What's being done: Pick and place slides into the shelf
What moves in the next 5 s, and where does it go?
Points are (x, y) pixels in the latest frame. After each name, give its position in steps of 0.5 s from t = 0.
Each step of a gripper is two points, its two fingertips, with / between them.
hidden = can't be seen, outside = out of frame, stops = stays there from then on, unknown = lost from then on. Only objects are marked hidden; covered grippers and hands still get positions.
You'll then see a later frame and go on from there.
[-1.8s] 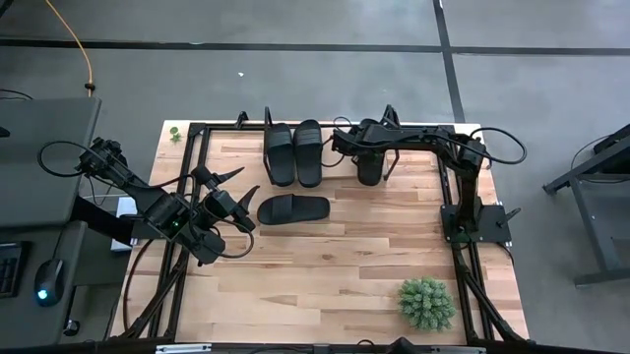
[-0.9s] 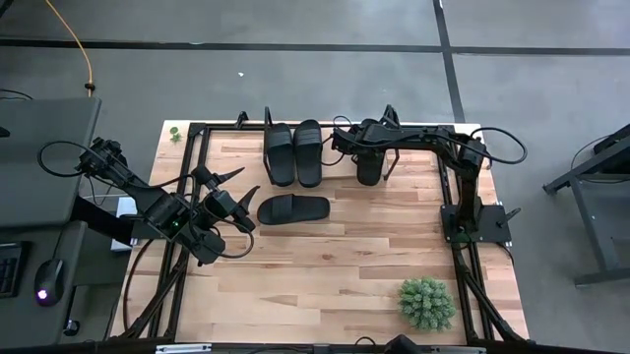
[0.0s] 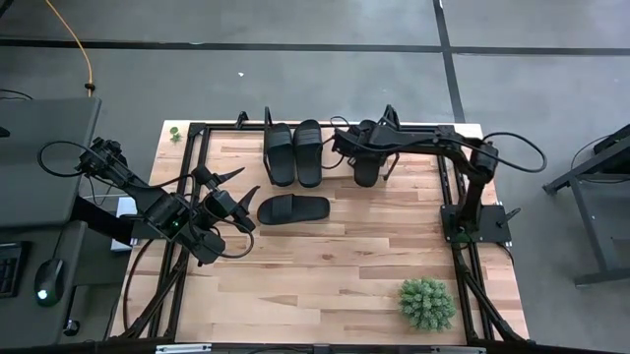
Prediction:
robot's left gripper: (245, 168)/(258, 184) (245, 169)/(258, 184) (245, 169)/(258, 184) (245, 169)/(258, 184) (245, 169)/(258, 184) (245, 169)/(258, 184) (245, 169)/(258, 184) (247, 170)/(259, 186) (239, 167)/(250, 183) (235, 168)/(246, 184) (237, 179)/(247, 195)
robot's right gripper: (369, 143)/(373, 138) (354, 164)/(357, 158) (345, 178)/(347, 171) (353, 179)/(356, 172) (360, 177)/(363, 171) (365, 175)/(369, 168) (356, 175)/(359, 168) (341, 179)/(343, 172) (318, 196)/(319, 189) (304, 217)/(304, 210) (301, 228)/(301, 220)

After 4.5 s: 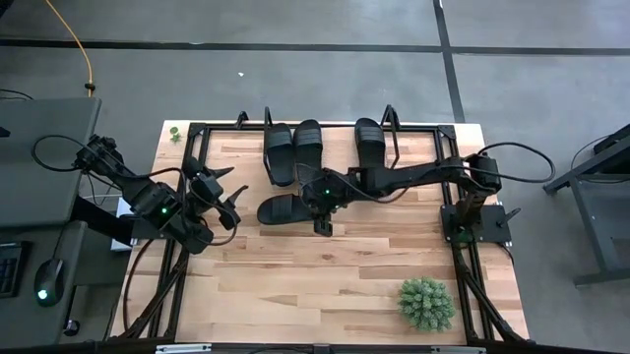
robot's left gripper: (235, 168)/(246, 184) (237, 179)/(247, 195) (236, 189)/(245, 206) stops
robot's right gripper: (304, 217)/(304, 210) (301, 228)/(301, 220) (307, 214)/(307, 207) (304, 204)/(303, 196) (300, 203)/(299, 196) (299, 204)/(298, 197) (298, 206)/(296, 194) (295, 208)/(292, 197) (293, 209)/(291, 198) (287, 212)/(285, 200) (283, 211)/(281, 202)

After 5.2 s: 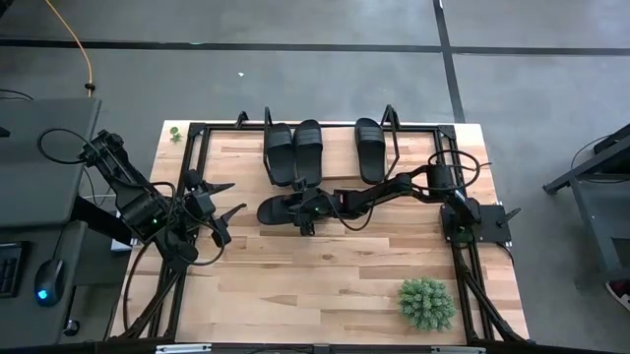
black slide sandal: (293, 209) (291, 207) (290, 209) (292, 206) (294, 202) (294, 200) (299, 192) (306, 181) (318, 170) (330, 162) (341, 153)
robot's right gripper: (283, 209)/(282, 203) (283, 204)/(283, 203) (283, 199)/(283, 199) (281, 197)/(281, 197) (287, 190)/(287, 190) (289, 185)/(289, 185) (294, 180)/(294, 180) (305, 163)/(305, 163) (315, 160)/(315, 160) (321, 150)/(321, 150) (340, 140)/(340, 140)

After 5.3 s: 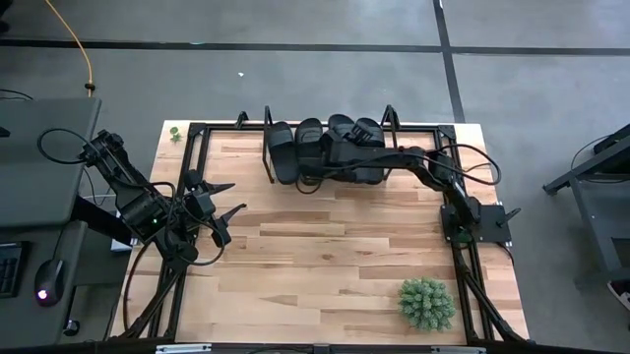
robot's right gripper: (353, 133)/(353, 133) (347, 133)/(347, 133) (346, 134)/(346, 134) (346, 133)/(346, 133) (344, 136)/(344, 136) (343, 137)/(345, 135) (344, 141)/(346, 137) (342, 140)/(345, 136) (344, 140)/(346, 136) (348, 145)/(351, 140) (343, 150)/(345, 145)

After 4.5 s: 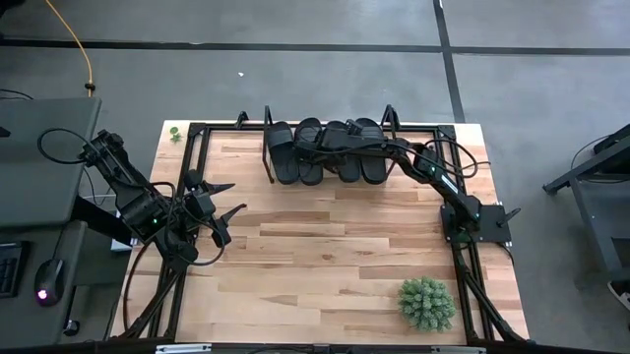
robot's left gripper: (236, 185)/(245, 203) (236, 185)/(245, 203) (236, 185)/(245, 203) (236, 185)/(245, 203) (236, 186)/(245, 203) (241, 199)/(247, 218) (242, 202)/(246, 221) (242, 203)/(247, 222) (243, 201)/(248, 220) (242, 198)/(248, 216) (262, 212)/(264, 233)
robot's right gripper: (348, 145)/(351, 140) (343, 150)/(345, 145) (342, 151)/(344, 146) (336, 153)/(338, 148) (318, 167)/(320, 161) (315, 187)/(315, 181) (314, 193)/(316, 186) (311, 219)/(312, 212) (316, 242)/(315, 234) (344, 232)/(344, 224) (366, 222)/(364, 214)

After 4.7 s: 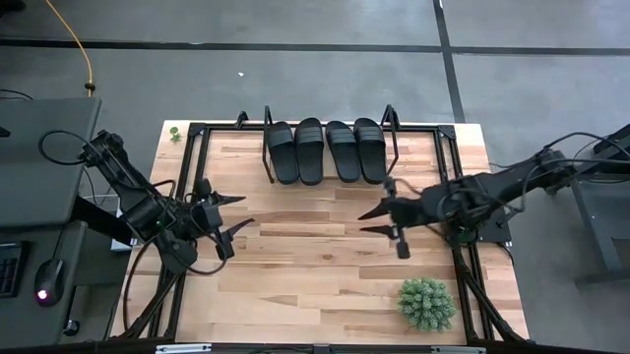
robot's left gripper: (246, 198)/(253, 217) (266, 207)/(267, 228) (247, 184)/(249, 203) (237, 181)/(239, 199) (238, 180)/(239, 198) (237, 173)/(241, 190) (240, 163)/(244, 180) (242, 165)/(247, 180) (237, 167)/(242, 181) stops
robot's right gripper: (358, 230)/(357, 221) (365, 221)/(363, 212) (362, 213)/(361, 205) (362, 210)/(361, 202) (367, 202)/(365, 194) (381, 197)/(379, 190) (380, 199)/(378, 192) (382, 202)/(380, 195) (396, 198)/(394, 191) (409, 200)/(406, 193) (409, 204)/(407, 196)

